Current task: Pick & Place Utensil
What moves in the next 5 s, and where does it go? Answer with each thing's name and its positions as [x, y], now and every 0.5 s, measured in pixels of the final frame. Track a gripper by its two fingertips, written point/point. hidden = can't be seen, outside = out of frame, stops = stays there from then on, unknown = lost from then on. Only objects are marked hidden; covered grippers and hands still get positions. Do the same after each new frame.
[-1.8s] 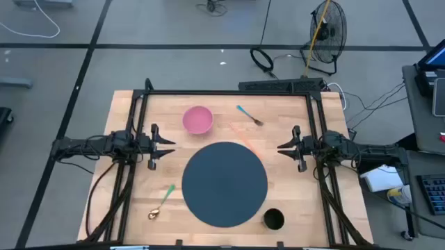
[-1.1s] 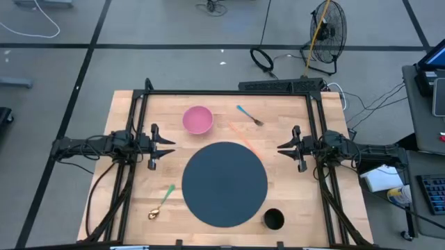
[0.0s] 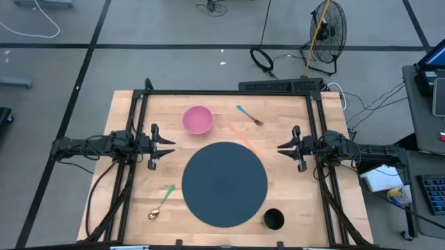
robot's left gripper: [176, 144]/[175, 151] [176, 144]/[175, 151] [175, 144]/[175, 151] [175, 143]/[174, 149] [172, 134]/[172, 140] [167, 129]/[166, 136] [172, 124]/[173, 129] [177, 107]/[180, 113] [180, 101]/[184, 106] [183, 100]/[190, 106] [186, 106]/[192, 112]
robot's right gripper: [277, 153]/[277, 150] [277, 153]/[277, 150] [278, 152]/[278, 150] [279, 151]/[278, 149] [285, 145]/[284, 142] [287, 145]/[287, 142] [285, 141]/[284, 138] [274, 130]/[274, 127] [273, 127]/[274, 123] [272, 131]/[275, 122] [273, 132]/[276, 123]

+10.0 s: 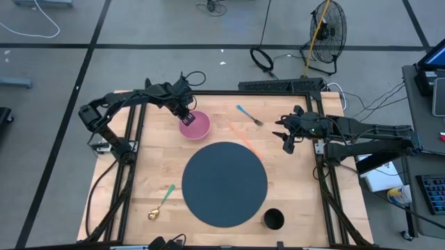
pink bowl: [195, 125] [196, 126] [200, 142] [205, 164] [209, 179] [210, 183] stops
robot's left gripper: [187, 116]/[188, 116] [189, 116]/[189, 116] [194, 129]/[194, 129] [203, 150]/[203, 150] [208, 162]/[208, 162] [209, 165]/[209, 165] [208, 166]/[208, 166] [208, 167]/[208, 168] [208, 168]/[208, 169] [210, 167]/[210, 170] [208, 157]/[210, 166]

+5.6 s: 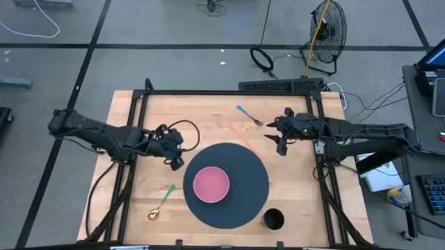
gold spoon with green handle: [161, 203] [161, 203] [161, 203] [161, 203] [161, 203] [161, 203] [161, 203] [161, 201] [162, 195] stops
robot's left gripper: [183, 142]/[186, 149] [177, 161]/[180, 167] [166, 186]/[171, 190] [161, 199]/[167, 204] [160, 199]/[166, 204] [163, 198]/[165, 200] [163, 198]/[166, 200] [162, 191]/[164, 192] [163, 187]/[163, 187] [165, 183]/[165, 183] [161, 188]/[164, 190]
robot's right gripper: [264, 134]/[266, 125] [261, 125]/[264, 116] [262, 125]/[264, 116] [261, 124]/[264, 114] stops

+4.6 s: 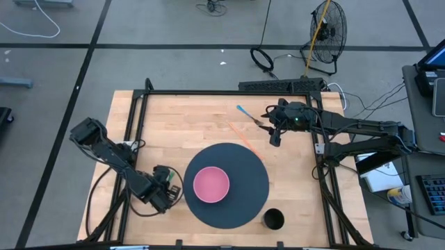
gold spoon with green handle: [164, 190] [163, 192] [164, 192] [163, 193] [162, 194] [164, 191] [168, 184] [168, 179] [176, 167] [191, 162] [208, 161]
robot's left gripper: [164, 185]/[164, 185] [161, 189]/[164, 191] [158, 193]/[162, 196] [158, 196]/[161, 199] [161, 194]/[161, 195] [162, 190]/[162, 190] [166, 183]/[166, 183] [167, 179]/[167, 179] [177, 165]/[177, 165] [193, 158]/[193, 158] [209, 159]/[209, 159]

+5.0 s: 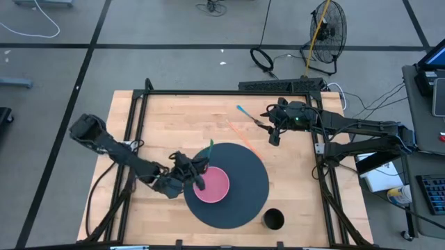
gold spoon with green handle: [208, 161] [218, 168] [218, 168] [216, 170] [212, 170] [212, 170] [213, 174] [213, 180] stops
robot's left gripper: [209, 159]/[209, 159] [220, 167]/[220, 167] [221, 170]/[221, 170] [216, 169]/[216, 169] [212, 170]/[212, 170] [211, 171]/[212, 171] [210, 169]/[213, 171] [210, 166]/[213, 168] [210, 158]/[212, 163] [198, 143]/[199, 148] [180, 125]/[182, 129]

